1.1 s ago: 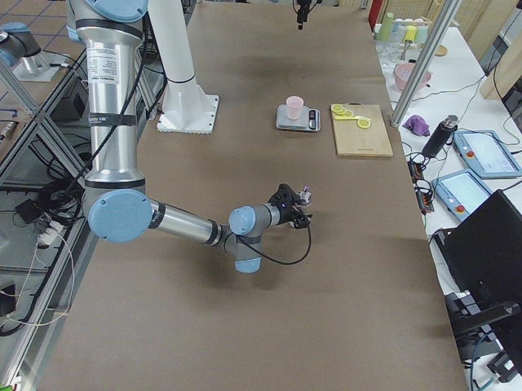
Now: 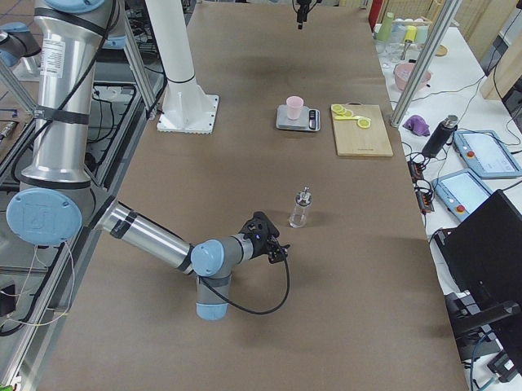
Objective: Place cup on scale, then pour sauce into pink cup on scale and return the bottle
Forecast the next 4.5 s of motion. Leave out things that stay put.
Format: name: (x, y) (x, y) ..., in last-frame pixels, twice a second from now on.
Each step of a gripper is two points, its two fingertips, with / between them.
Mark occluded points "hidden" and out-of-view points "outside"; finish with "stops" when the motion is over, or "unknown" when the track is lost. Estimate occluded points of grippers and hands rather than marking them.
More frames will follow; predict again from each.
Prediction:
robot's left gripper: (304, 25)/(299, 32) (304, 25)/(299, 32) (303, 25)/(299, 32) (302, 24)/(298, 32) (302, 24)/(298, 31) (302, 22)/(298, 30) (302, 11)/(301, 19) outside/(301, 6) outside/(299, 1) outside/(298, 0)
robot's right gripper: (272, 225)/(289, 246) (297, 239)/(308, 268) (315, 252)/(316, 284) (306, 275)/(302, 306) (297, 299)/(297, 330) (304, 286)/(307, 319) (297, 261)/(299, 292) (290, 256)/(292, 287) (285, 257)/(288, 287) (281, 257)/(285, 287)

